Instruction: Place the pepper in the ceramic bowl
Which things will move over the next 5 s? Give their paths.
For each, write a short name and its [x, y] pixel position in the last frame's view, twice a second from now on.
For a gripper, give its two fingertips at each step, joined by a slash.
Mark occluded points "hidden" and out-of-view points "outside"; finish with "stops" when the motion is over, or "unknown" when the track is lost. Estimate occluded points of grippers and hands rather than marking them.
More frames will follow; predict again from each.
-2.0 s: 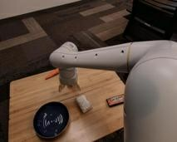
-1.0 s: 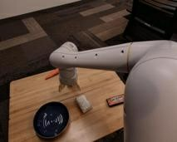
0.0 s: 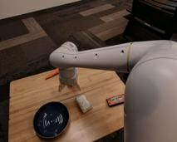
robot's right gripper: [62, 94]/[80, 92] [62, 94]/[80, 92] [62, 94]/[80, 92] [62, 94]/[80, 92] [63, 94]/[80, 92] [67, 88]/[83, 87] [58, 86]/[73, 82] [54, 79]/[67, 73] [50, 77]/[61, 66] [47, 76]/[57, 66] [49, 74]/[57, 63]

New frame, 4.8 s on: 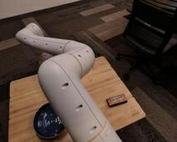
orange pepper: hidden [54, 73] [54, 73] [54, 73] [54, 73] [54, 73] [54, 73] [54, 72] [49, 71] [37, 67] [29, 67]
robot's right gripper: [48, 75]/[57, 64] [51, 76]/[56, 64] [52, 75]/[51, 63] [53, 77]/[47, 66] [53, 76]/[46, 66] [54, 79]/[46, 71] [54, 80]/[47, 72] [50, 78]/[50, 77] [46, 77]/[45, 76] [31, 73]/[30, 72] [30, 72]/[29, 72]

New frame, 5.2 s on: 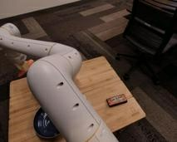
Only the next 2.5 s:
orange pepper: [26, 68] [13, 84] [33, 98] [35, 99] [39, 106] [43, 112]
robot's right gripper: [24, 75]/[23, 74] [10, 92]/[9, 91] [30, 106]/[29, 105] [31, 107]/[31, 106] [36, 119]/[35, 118] [40, 122]/[39, 119]

